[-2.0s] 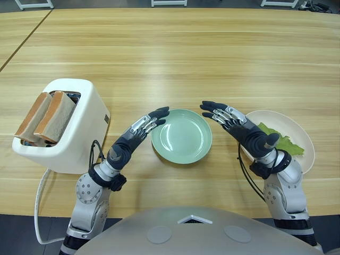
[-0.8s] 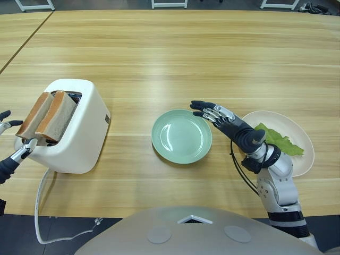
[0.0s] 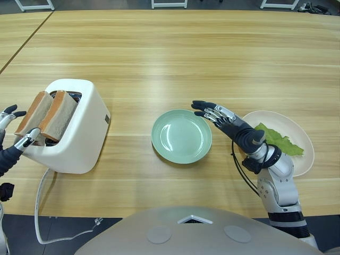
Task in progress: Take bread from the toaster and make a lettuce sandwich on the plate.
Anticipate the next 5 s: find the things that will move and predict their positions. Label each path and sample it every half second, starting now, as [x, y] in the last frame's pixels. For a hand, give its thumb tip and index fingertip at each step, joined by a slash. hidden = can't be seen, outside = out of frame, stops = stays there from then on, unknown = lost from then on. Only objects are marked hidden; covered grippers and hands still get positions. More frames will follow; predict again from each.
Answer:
slice of bread: [38, 119] [38, 120] [39, 119] [16, 76] [104, 84] [175, 119] [181, 137] stops
green lettuce leaf: [274, 140] [274, 140] [274, 140] [274, 140] [274, 140] [274, 140] [274, 140] [275, 135] [215, 117] [189, 130] [189, 130]
cream plate: [276, 143] [276, 143] [276, 143] [276, 143] [276, 143] [276, 143] [276, 143] [282, 148] stops
left robot hand: [38, 130]/[25, 113] [36, 122]/[23, 106] [39, 127]/[27, 115] outside [166, 101]/[164, 88] [177, 123]/[179, 109] [191, 160]/[190, 122] [184, 148]/[178, 109] [176, 142]/[169, 107] [174, 138]/[172, 116] [172, 137]/[171, 120]
right robot hand: [262, 132]/[192, 101] [263, 138]/[195, 105] [263, 138]/[195, 105] [262, 138]/[195, 104] [277, 121]/[224, 88] [266, 123]/[247, 96] [265, 147]/[266, 122] [273, 139]/[264, 126] [214, 123]/[206, 109] [188, 132]/[180, 109] [193, 137]/[184, 113]

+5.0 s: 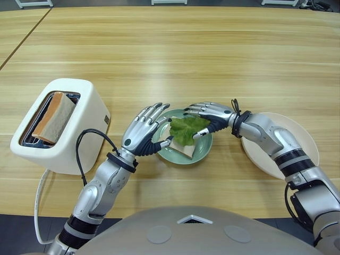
slice of bread: [55, 119] [55, 119] [55, 119] [55, 119] [55, 119] [55, 118] [41, 99] [105, 71] [180, 112] [185, 124] [182, 132]
green lettuce leaf: [189, 130] [190, 129] [185, 138] [182, 143] [182, 143] [182, 143] [182, 143] [182, 143] [182, 143] [183, 141] [184, 139]
left robot hand: [172, 137]/[171, 120] [172, 137]/[172, 122] [173, 141]/[168, 111] [147, 136]/[134, 93] [81, 117]/[52, 66] [55, 126]/[39, 113] [30, 100]/[17, 88] [96, 72]/[87, 54] [176, 114]/[176, 101] [185, 137]/[184, 113] [179, 162]/[178, 128]
right robot hand: [193, 137]/[184, 113] [198, 129]/[191, 118] [188, 139]/[178, 120] [191, 143]/[178, 115] [215, 138]/[198, 101] [215, 139]/[198, 102] [214, 140]/[198, 103] [221, 119]/[211, 84] [219, 110]/[213, 78] [213, 118]/[205, 86] [213, 140]/[201, 110]

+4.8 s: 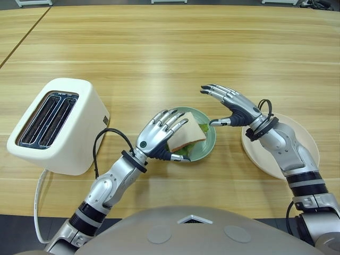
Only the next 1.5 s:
slice of bread: [185, 134] [184, 134] [180, 123] [175, 112]
slice of bread: [182, 132] [182, 132] [177, 120] [173, 108]
green lettuce leaf: [184, 139] [184, 139] [179, 127] [175, 115]
green plate: [186, 134] [185, 134] [181, 122] [176, 111]
left robot hand: [190, 160]/[188, 120] [163, 165]/[164, 140] [165, 158]/[166, 130] [166, 152]/[168, 120]
right robot hand: [210, 123]/[200, 91] [219, 165]/[201, 138] [217, 154]/[197, 125] [215, 142]/[192, 112]

